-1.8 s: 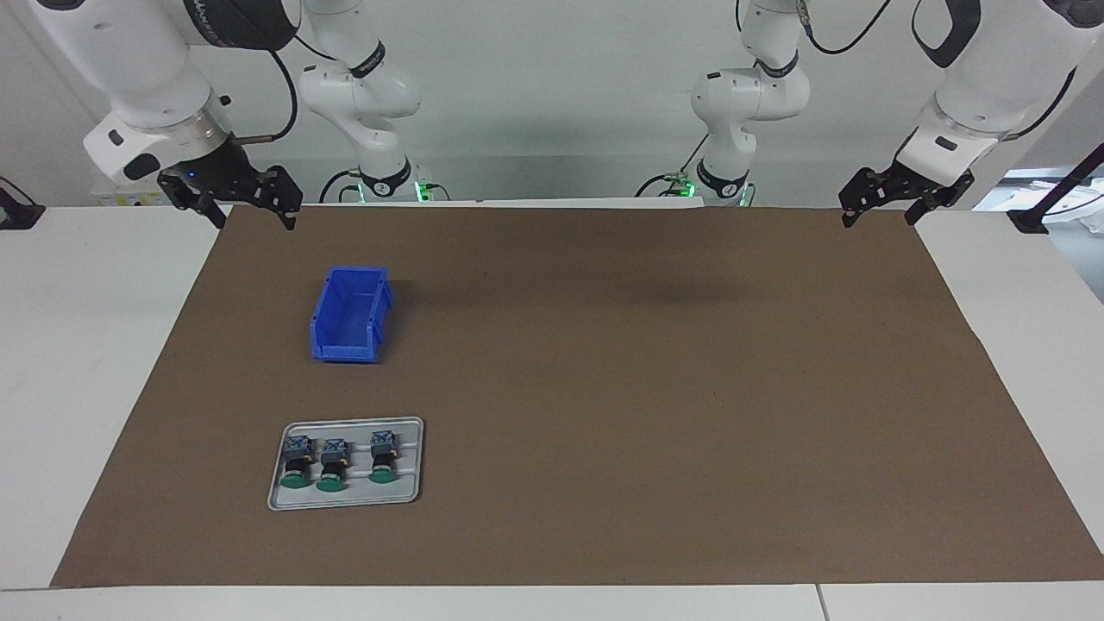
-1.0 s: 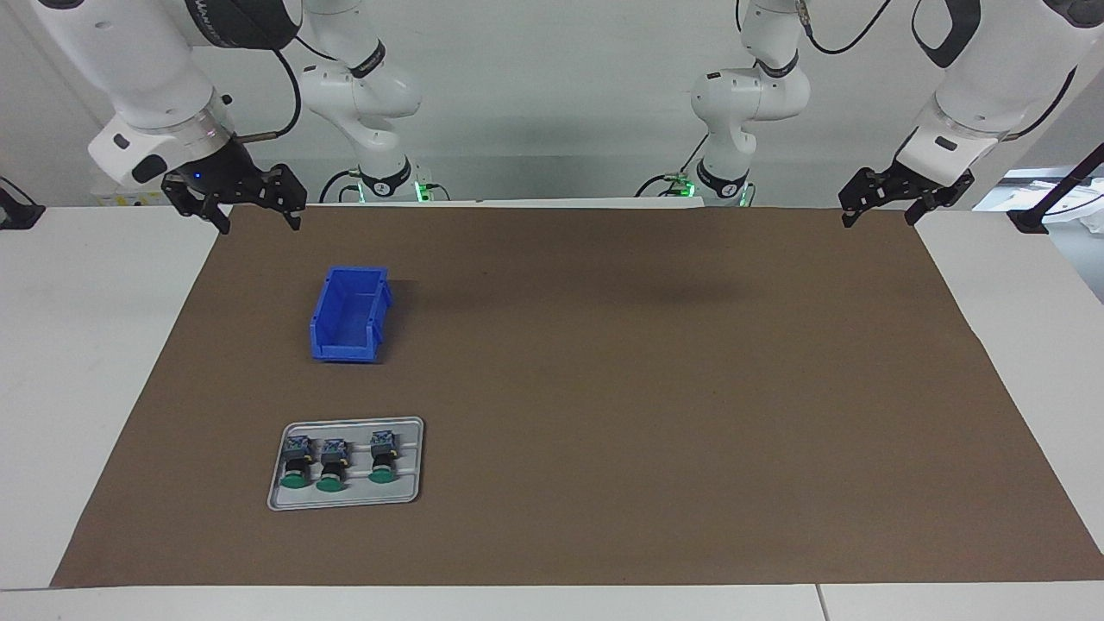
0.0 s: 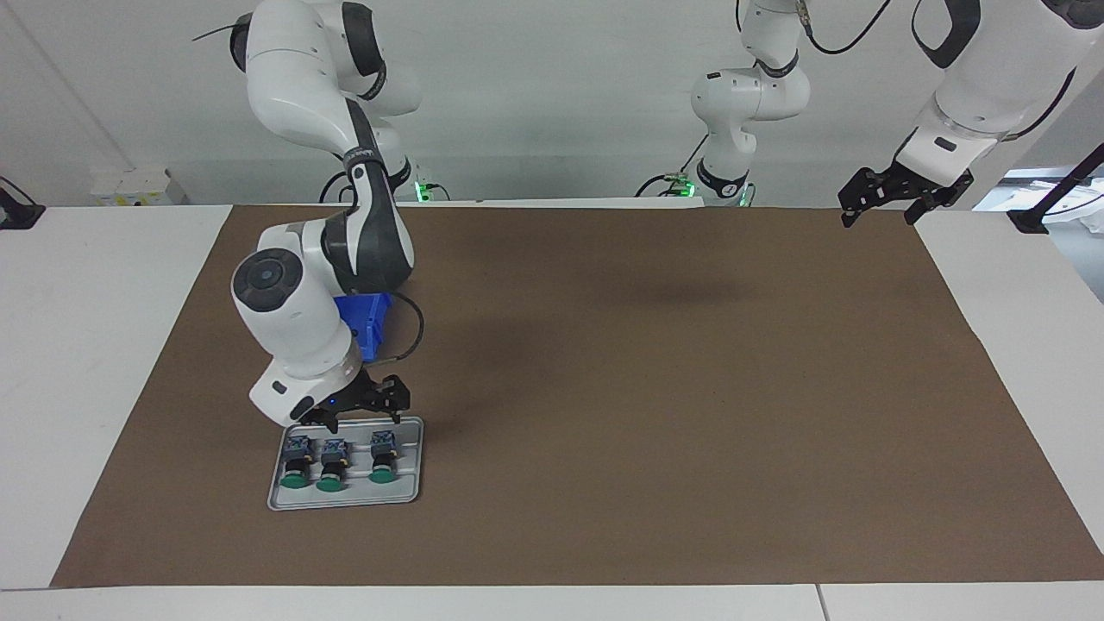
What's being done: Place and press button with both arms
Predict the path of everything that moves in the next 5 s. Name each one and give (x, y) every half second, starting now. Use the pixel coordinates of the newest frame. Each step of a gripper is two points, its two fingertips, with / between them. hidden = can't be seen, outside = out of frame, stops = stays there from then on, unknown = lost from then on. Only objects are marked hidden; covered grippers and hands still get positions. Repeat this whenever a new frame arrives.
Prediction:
green push button: (383, 457) (383, 457) (383, 457) (383, 457) (386, 455) (446, 412) (532, 361) (578, 341) (591, 352) stops
robot's right gripper: (338, 430)/(395, 421) (351, 463)/(405, 454) (361, 465)/(411, 456) (364, 464)/(406, 456) (374, 455)/(397, 451) (418, 414)/(441, 412) (533, 351)/(553, 359) (578, 329)/(592, 344) (598, 349)/(602, 367) stops

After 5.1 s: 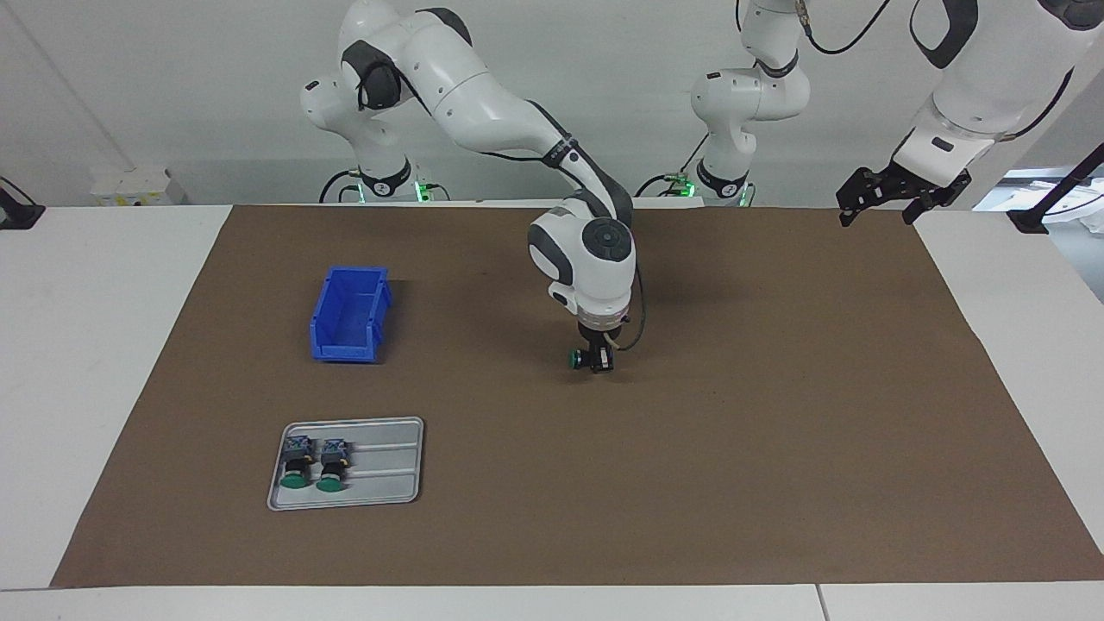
robot's left gripper: (848, 220)/(906, 217) (848, 220)/(906, 217) (848, 221)/(906, 216) (840, 220)/(897, 216) (810, 236)/(860, 220) (743, 268)/(778, 236) (670, 309)/(687, 269) (613, 344)/(621, 302) (593, 368)/(593, 326) (590, 375)/(588, 337) (589, 378)/(587, 342)
robot's right gripper: (595, 353)/(599, 371) (594, 332)/(607, 371) (495, 299)/(526, 337) (323, 241)/(371, 269) (247, 227)/(308, 234) (233, 231)/(295, 234) (226, 233)/(290, 235) stops

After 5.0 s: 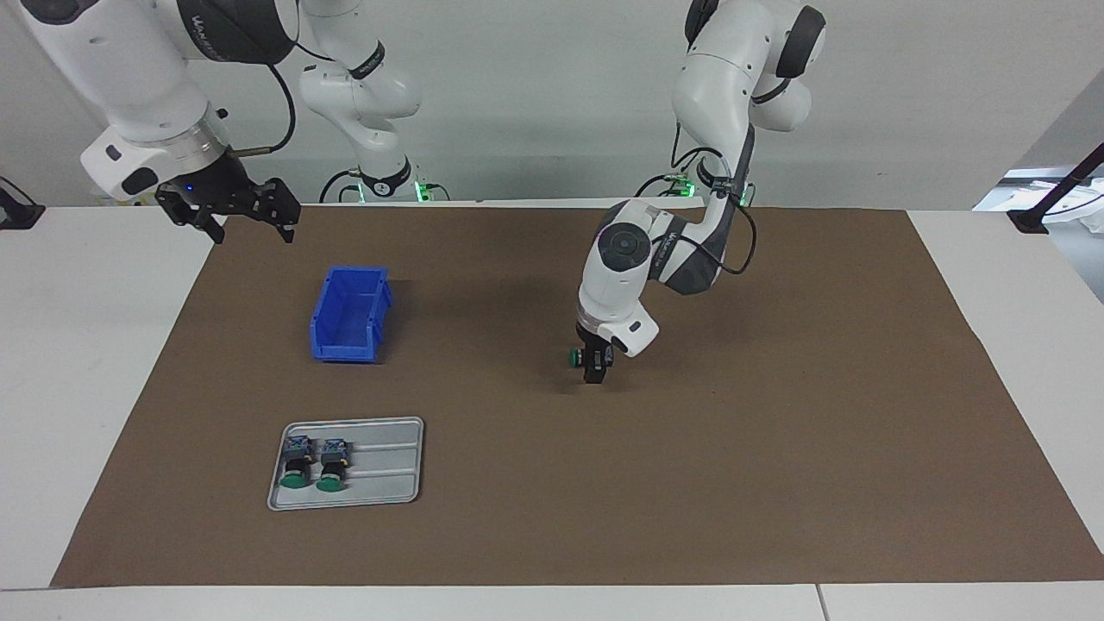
robot's left gripper: (589, 378)/(587, 342) (586, 375)/(585, 345) (583, 370)/(582, 349) (582, 368)/(581, 354) (591, 362)/(591, 347) (601, 354)/(600, 340) (594, 351)/(594, 336) (594, 360)/(592, 345) (594, 359)/(592, 345) (597, 359)/(594, 344) (602, 354)/(598, 339)

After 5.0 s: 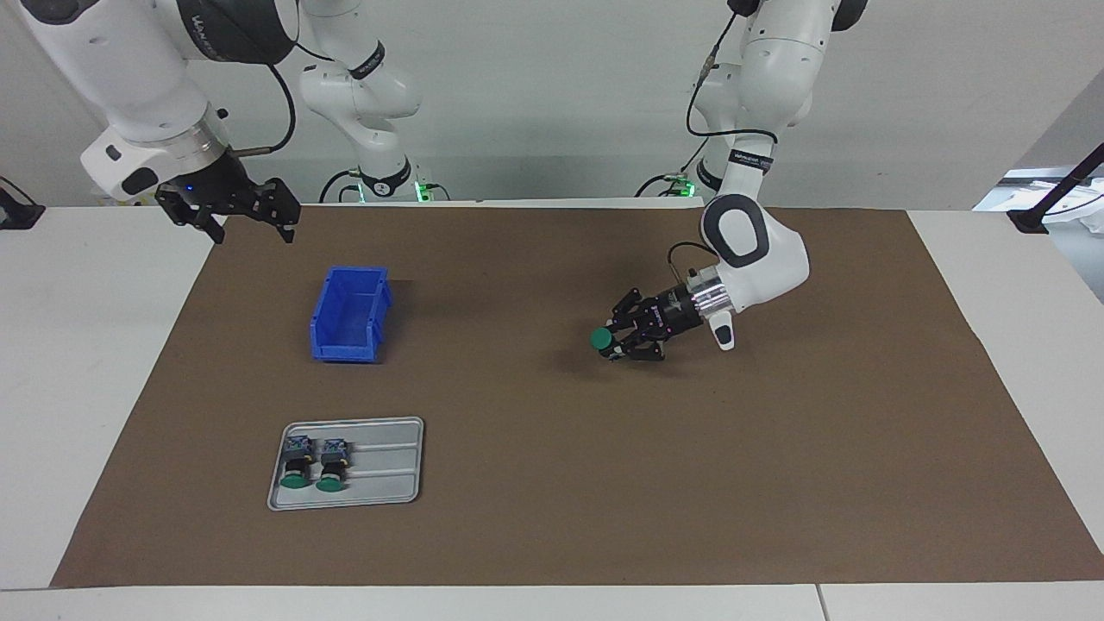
green push button: (609, 345) (607, 347) (599, 348) (593, 349) stops
robot's left gripper: (603, 354)/(599, 339) (601, 355)/(595, 341) (594, 356)/(588, 342) (583, 356)/(578, 344) (583, 357)/(578, 344) (584, 358)/(579, 345) (581, 357)/(576, 345) (583, 358)/(577, 345) (598, 370)/(582, 335) (605, 370)/(587, 334) (622, 363)/(601, 329)

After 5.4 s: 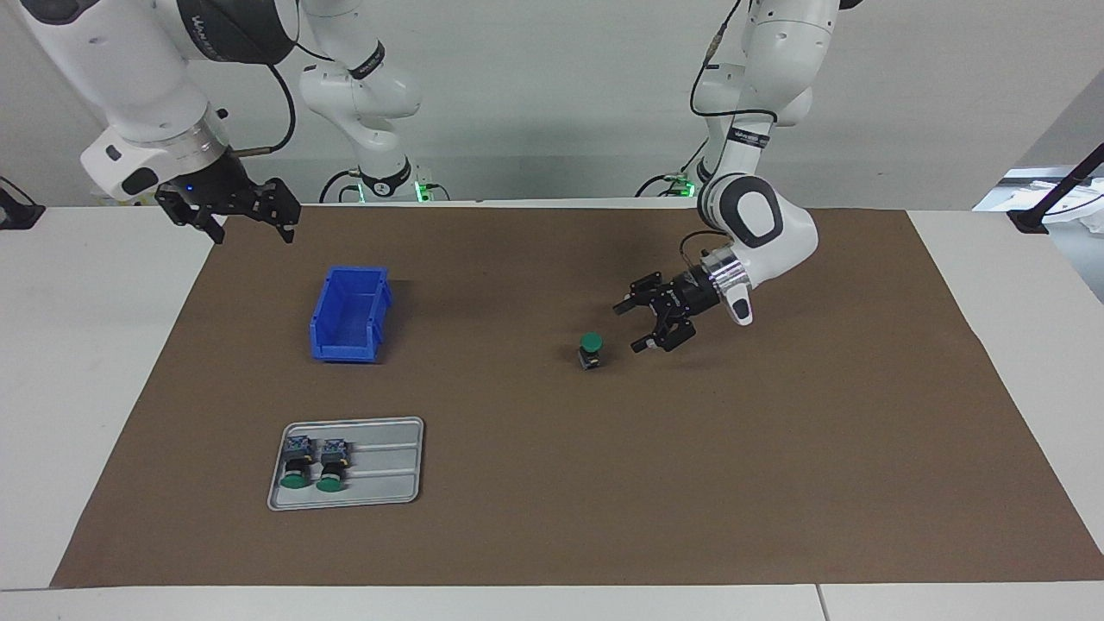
robot's left gripper: (636, 349)/(618, 315) (666, 344)/(658, 313) (686, 335)/(689, 306) (713, 334)/(733, 310) (688, 321)/(722, 304) (629, 324)/(655, 316) (603, 327)/(603, 327) (596, 338)/(597, 338) (592, 343)/(592, 343) stops

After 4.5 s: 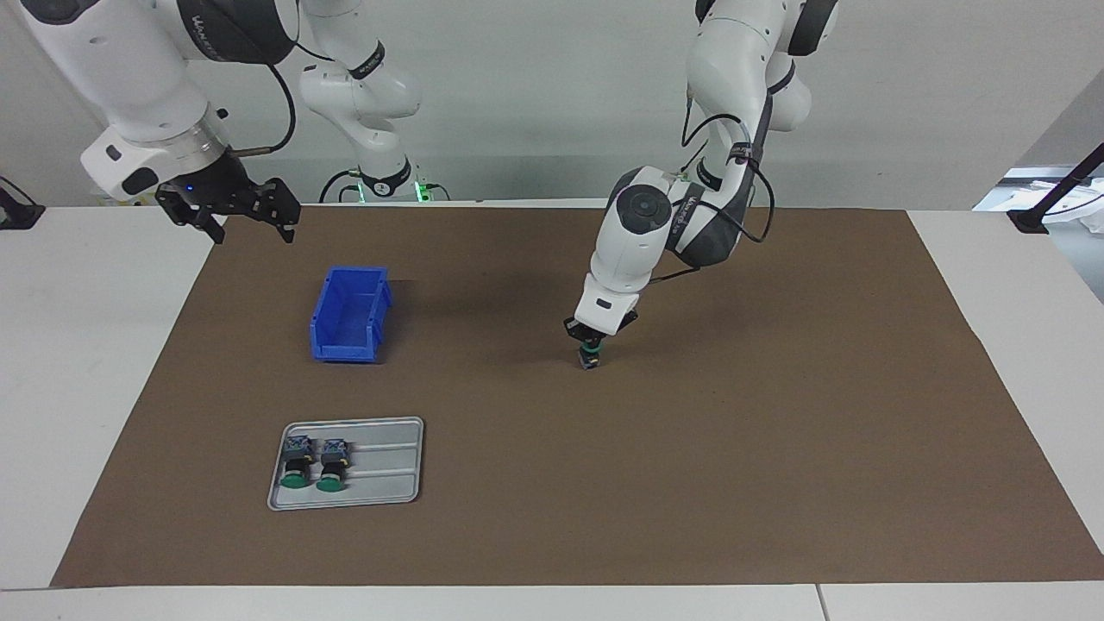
green push button: (590, 352) (590, 352) (590, 352) (590, 352) (590, 352) (590, 352) (590, 352) (590, 352) (590, 352) (558, 339) (512, 320)
robot's left gripper: (592, 345)/(592, 344) (590, 345)/(593, 345) (600, 340)/(630, 331) (682, 324)/(729, 312) (796, 289)/(846, 282) (844, 243)/(897, 239) (861, 239)/(915, 233) stops
robot's right gripper: (223, 238)/(288, 238) (223, 238)/(288, 238) (224, 237)/(289, 236) (275, 240)/(338, 230) (475, 245)/(533, 235) (580, 298)/(632, 289) (589, 339)/(634, 328) (583, 346)/(626, 333) (576, 350)/(616, 337) (575, 348)/(592, 344) (536, 335)/(555, 331)

